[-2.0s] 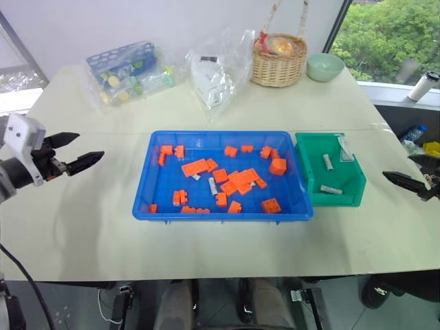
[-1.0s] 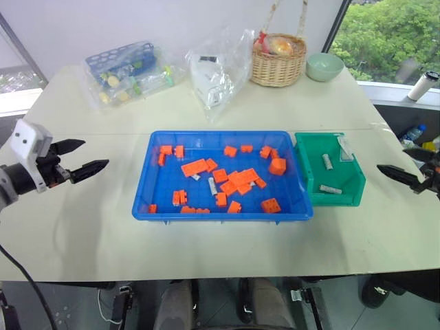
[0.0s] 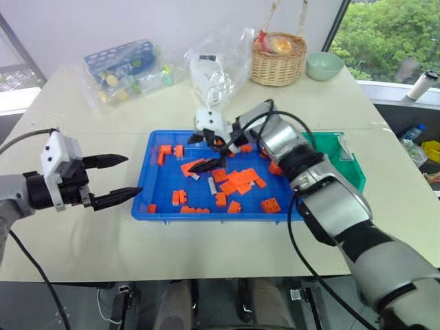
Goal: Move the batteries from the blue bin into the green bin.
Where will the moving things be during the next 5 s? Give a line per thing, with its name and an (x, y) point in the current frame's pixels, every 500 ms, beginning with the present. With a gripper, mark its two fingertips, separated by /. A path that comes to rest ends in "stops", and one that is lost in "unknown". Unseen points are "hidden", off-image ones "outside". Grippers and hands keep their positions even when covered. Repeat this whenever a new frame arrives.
gray battery: (192, 174) (191, 174) (188, 190) (186, 197) (183, 200) (182, 200) (181, 201) (187, 195) (183, 193) (257, 177) (319, 175)
gray battery: (212, 186) (212, 186) (212, 186) (212, 186) (212, 186) hidden hidden hidden (208, 197) (210, 193) (212, 190)
long orange brick: (195, 167) (193, 167) (184, 164) (182, 172) stops
small orange brick: (210, 165) (210, 165) hidden hidden (220, 153) stops
left gripper: (129, 159)/(143, 188) (124, 161)/(141, 192) (126, 151)/(144, 183) (130, 151)/(146, 182) (134, 151)/(148, 182) (140, 155)/(153, 185) (144, 154)/(156, 186) (146, 151)/(157, 183) (151, 155)/(162, 187) (162, 152)/(171, 184) (173, 148)/(181, 180)
right gripper: (187, 142)/(188, 171) (193, 154)/(192, 181) (192, 159)/(192, 168) (187, 170)/(185, 179) (191, 181)/(186, 193) (188, 182)/(180, 203) (186, 188)/(176, 212) (201, 186)/(192, 204) (190, 189)/(188, 196) (266, 173)/(259, 180) (333, 155)/(313, 166)

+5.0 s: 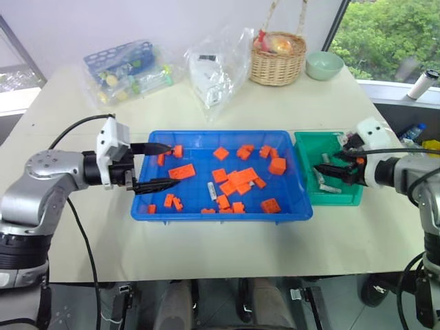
gray battery: (319, 175) hidden hidden (333, 178) (333, 178) (333, 178) (333, 178) (333, 178) hidden hidden hidden
gray battery: (212, 190) (212, 190) (212, 190) (211, 188) (233, 183) (291, 183) (311, 182) hidden hidden hidden hidden
long orange brick: (244, 177) (244, 177) hidden hidden hidden (248, 174) (248, 174) (248, 174) (249, 174) (224, 162) (210, 176)
left gripper: (173, 148)/(181, 180) (173, 152)/(181, 184) (167, 152)/(177, 184) (166, 147)/(176, 179) (168, 142)/(178, 174) (175, 141)/(185, 172) (174, 142)/(184, 174) (165, 145)/(177, 178) (162, 142)/(174, 176) (166, 139)/(178, 172) (172, 138)/(182, 170)
right gripper: (333, 155)/(313, 166) (237, 151)/(223, 171) (219, 175)/(205, 197) (211, 177)/(202, 193) (237, 168)/(229, 176) (305, 141)/(288, 150) (294, 129)/(282, 148) (243, 156)/(246, 183) (243, 166)/(243, 186) (219, 155)/(217, 171) (233, 163)/(230, 175)

